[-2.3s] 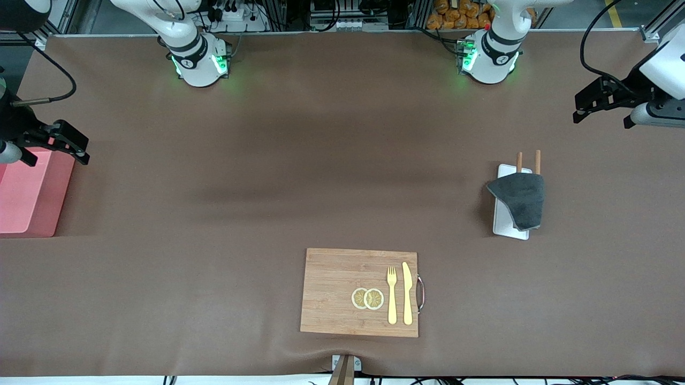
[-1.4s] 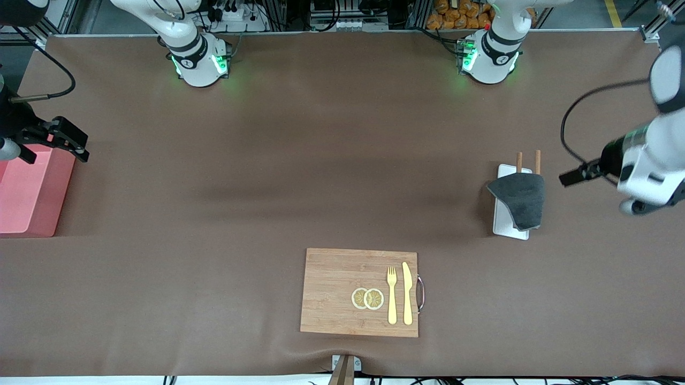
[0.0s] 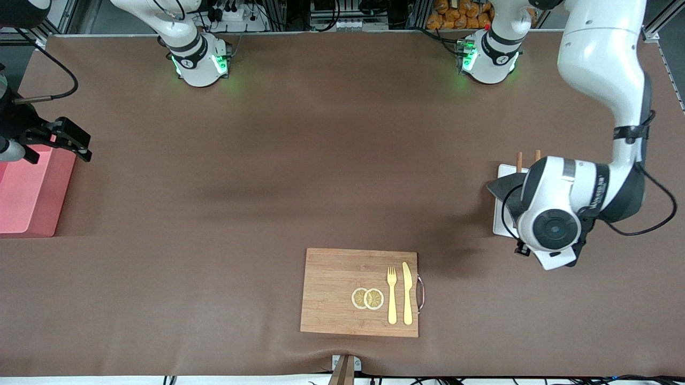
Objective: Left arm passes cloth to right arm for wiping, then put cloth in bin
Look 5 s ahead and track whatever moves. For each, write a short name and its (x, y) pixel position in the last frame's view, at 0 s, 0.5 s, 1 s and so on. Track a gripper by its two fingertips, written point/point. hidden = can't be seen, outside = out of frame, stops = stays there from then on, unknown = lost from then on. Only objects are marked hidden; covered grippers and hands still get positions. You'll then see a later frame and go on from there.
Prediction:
grey and red cloth: (519, 198) (519, 198) (519, 196) (520, 194) (520, 205) (519, 225) (505, 242) (426, 205) (350, 187) (305, 174) (284, 162)
robot's left gripper: (523, 241)/(534, 211) (521, 235)/(532, 205) (521, 233)/(530, 203) (522, 225)/(525, 210) (524, 217)/(524, 216) (538, 222)/(538, 221) (525, 207)/(526, 206) (438, 178)/(439, 177) (348, 156)/(348, 155) (294, 140)/(294, 139) (270, 126)/(271, 126)
robot's right gripper: (39, 160)/(88, 158) (41, 159)/(89, 158) (44, 161)/(91, 159) (44, 161)/(91, 159) (44, 161)/(92, 159) (48, 164)/(95, 162) (51, 163)/(98, 160) (82, 149)/(121, 152) (145, 129)/(169, 150) (204, 119)/(221, 152) (242, 131)/(256, 166)

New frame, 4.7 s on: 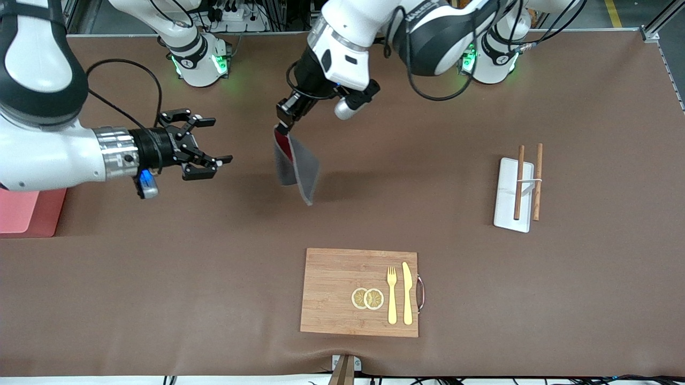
grey and red cloth: (296, 167) (281, 161) (301, 164) (296, 163) (273, 181) (257, 202) (202, 220) (131, 225) (61, 236) (123, 227) (204, 214)
robot's left gripper: (281, 133)/(282, 133) (270, 127)/(270, 127) (271, 130)/(272, 129) (275, 136)/(276, 135) (292, 159)/(303, 151) (443, 243)/(445, 211) (534, 262)/(539, 227) (569, 237)/(584, 208) (581, 176)/(613, 160) (585, 130)/(627, 127) (576, 114)/(623, 119)
robot's right gripper: (216, 122)/(232, 156) (263, 133)/(276, 168) (298, 140)/(303, 152) (298, 148)/(298, 149) (272, 168)/(272, 168) (265, 193)/(265, 193) (187, 208)/(188, 208) (111, 210)/(112, 210) (45, 216)/(46, 216) (122, 219)/(123, 219) (217, 206)/(218, 207)

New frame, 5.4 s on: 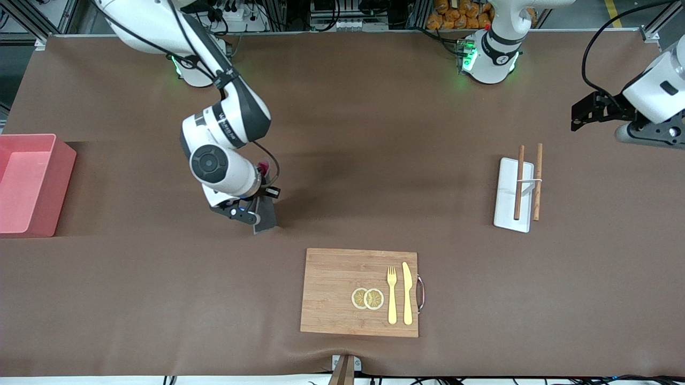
grey and red cloth: (262, 205) (199, 213) (135, 221) (39, 217) (5, 206) (4, 193) (16, 186) (18, 185) hidden hidden hidden
robot's left gripper: (574, 127)/(621, 133) (570, 127)/(617, 131) (570, 122)/(617, 126) (573, 127)/(620, 131) (575, 133)/(623, 136) (573, 133)/(621, 137) (575, 138)/(623, 142) (575, 141)/(622, 145) (573, 142)/(620, 146) (573, 144)/(620, 147) (583, 146)/(629, 148)
robot's right gripper: (264, 192)/(264, 192) (234, 195)/(235, 195) (135, 210)/(136, 210) (22, 200)/(23, 200) outside outside outside/(4, 177) outside/(10, 199) (31, 228)/(61, 216) (100, 225)/(133, 221) (86, 190)/(122, 191)

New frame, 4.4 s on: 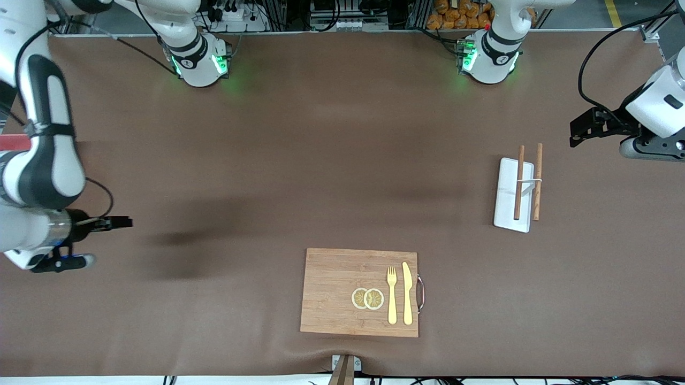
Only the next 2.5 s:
robot's right gripper: (96, 226)/(127, 223) (90, 195)/(126, 196) (62, 162)/(99, 164) (46, 162)/(85, 164) (34, 158)/(77, 159) (18, 155)/(65, 157)

